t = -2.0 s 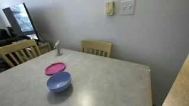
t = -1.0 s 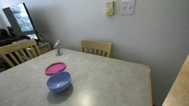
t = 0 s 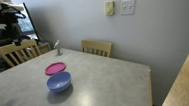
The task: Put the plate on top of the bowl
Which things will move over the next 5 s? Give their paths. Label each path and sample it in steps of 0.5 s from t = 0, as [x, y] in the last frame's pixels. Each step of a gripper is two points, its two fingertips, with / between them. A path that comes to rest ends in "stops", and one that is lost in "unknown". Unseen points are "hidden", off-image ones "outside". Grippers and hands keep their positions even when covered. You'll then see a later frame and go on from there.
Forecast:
gripper: [20, 45]/[20, 42] [29, 46]/[28, 43] [39, 47]/[36, 45] [44, 54]/[40, 52] [45, 56]/[41, 54] [48, 58]/[44, 55] [52, 62]/[48, 59] [53, 64]/[49, 62] [52, 66]/[48, 65] [53, 66]/[50, 65] [53, 66]/[50, 65]

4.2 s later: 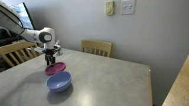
pink plastic plate: [55, 68] [55, 68] [56, 68] [56, 68] [56, 69] [57, 68] [57, 68] [55, 65] [53, 61] [49, 58] [47, 57]
gripper: [52, 67]/[48, 65] [53, 66]/[50, 65] [53, 66]/[50, 65] [53, 66]/[50, 65] [53, 67]/[51, 66] [53, 66]/[52, 65] [53, 66]/[52, 65] [50, 62]/[49, 62] [48, 58]/[47, 57] [45, 53]/[44, 53] [43, 52]/[42, 52]

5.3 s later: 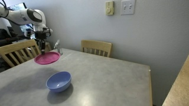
pink plastic plate: [47, 58] [46, 63] [46, 66] [50, 67] [53, 67] [56, 70] [60, 74] [60, 77] [59, 78] [59, 77] [60, 76]
blue bowl: [59, 82] [59, 82] [59, 82] [59, 82] [59, 82] [59, 82] [59, 82] [58, 83] [57, 85] [57, 85] [57, 86]
gripper: [43, 54]/[43, 54] [43, 58]/[43, 58] [43, 61]/[43, 61] [47, 62]/[47, 62] [49, 62]/[49, 63] [54, 64]/[53, 64] [56, 69]/[55, 69] [54, 74]/[54, 74] [53, 75]/[53, 75] [54, 74]/[53, 74] [54, 71]/[53, 71]

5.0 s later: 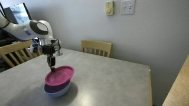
pink plastic plate: [60, 76] [56, 80] [55, 82] [54, 84] [55, 84] [56, 84] [57, 83] stops
gripper: [54, 71]/[53, 71] [51, 74]/[50, 74] [49, 77]/[49, 76] [49, 77]/[49, 77] [50, 77]/[50, 77] [51, 77]/[50, 76] [53, 74]/[51, 73] [54, 70]/[51, 69] [49, 64]/[44, 64] [43, 57]/[36, 57] [39, 52]/[31, 52]

